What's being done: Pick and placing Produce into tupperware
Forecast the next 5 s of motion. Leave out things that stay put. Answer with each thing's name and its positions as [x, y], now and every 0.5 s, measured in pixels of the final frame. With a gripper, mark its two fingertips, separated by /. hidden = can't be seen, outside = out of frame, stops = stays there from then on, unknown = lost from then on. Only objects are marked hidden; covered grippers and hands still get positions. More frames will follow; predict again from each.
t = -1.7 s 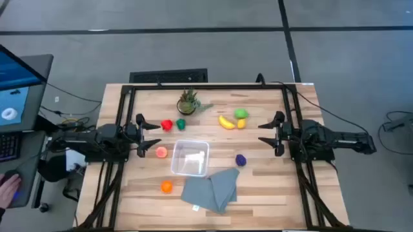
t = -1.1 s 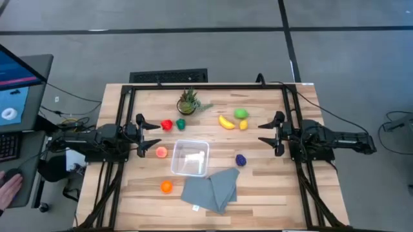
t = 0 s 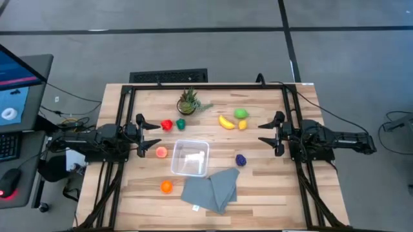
robot's left gripper: [161, 128]/[162, 139] [161, 128]/[162, 139] [161, 128]/[161, 139] [161, 127]/[161, 132] [159, 121]/[160, 127] [159, 121]/[160, 128] [158, 120]/[160, 127] [160, 125]/[161, 132] [162, 139]/[159, 144] [155, 136]/[154, 146] [152, 139]/[154, 146]
robot's right gripper: [258, 138]/[258, 126] [258, 138]/[258, 126] [258, 138]/[258, 126] [258, 138]/[258, 126] [260, 133]/[258, 129] [260, 126]/[259, 124] [258, 129]/[258, 125] [260, 125]/[259, 120] [252, 133]/[250, 127] [241, 128]/[242, 118] [256, 122]/[258, 113]

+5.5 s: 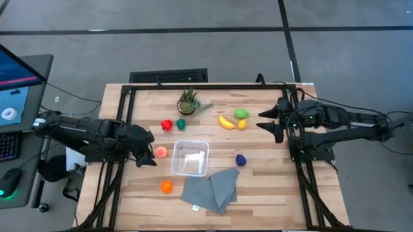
robot's left gripper: [155, 159]/[156, 166] [156, 172]/[158, 179] [155, 180]/[158, 190] [157, 181]/[161, 192] [161, 177]/[164, 189] [165, 176]/[167, 188] [167, 175]/[167, 188] [169, 175]/[169, 189] stops

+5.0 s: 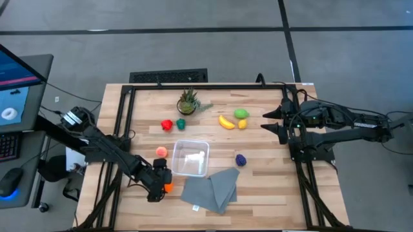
orange: [166, 187] [167, 187] [167, 187] [167, 187] [167, 186] [166, 186] [166, 183] [170, 173] [177, 160] [184, 152] [190, 153]
robot's left gripper: [169, 178]/[167, 192] [172, 182]/[170, 196] [168, 180]/[166, 194] [167, 181]/[166, 192] [167, 180]/[165, 191] [168, 180]/[168, 191] [167, 181]/[166, 191] [173, 168]/[174, 178] [178, 153]/[180, 163] [186, 150]/[188, 159] [192, 150]/[193, 159]

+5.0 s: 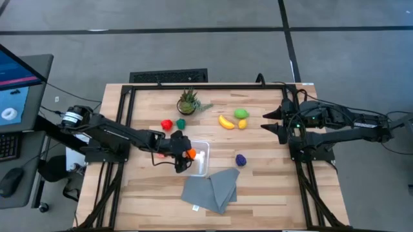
robot's left gripper: [192, 150]/[193, 159] [193, 150]/[194, 160] [193, 149]/[193, 160] [193, 149]/[194, 160] [191, 149]/[192, 160] [180, 140]/[181, 151] [167, 139]/[168, 150] [156, 135]/[158, 145] [151, 135]/[153, 145] stops
robot's right gripper: [261, 126]/[263, 116] [261, 125]/[263, 115] [261, 125]/[263, 115] [261, 126]/[264, 116] [264, 133]/[266, 123] [262, 139]/[264, 130] [265, 137]/[268, 128] [256, 147]/[260, 140] [249, 158]/[253, 151] [247, 161]/[252, 156] [244, 158]/[252, 153]

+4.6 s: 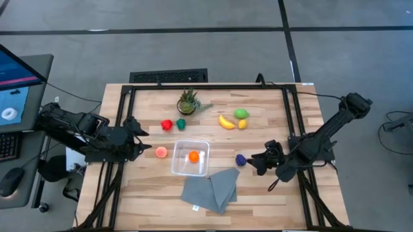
robot's left gripper: [149, 135]/[151, 146] [148, 136]/[150, 147] [147, 137]/[149, 147] [146, 138]/[148, 149] [142, 135]/[143, 145] [139, 133]/[140, 144] stops
robot's right gripper: [246, 160]/[252, 155] [243, 159]/[251, 154] [239, 161]/[248, 156] [239, 161]/[249, 156] [240, 158]/[250, 156] [235, 160]/[246, 156] [234, 162]/[244, 157] [233, 158]/[243, 153] [234, 158]/[243, 151] [235, 158]/[244, 151] [238, 162]/[247, 155]

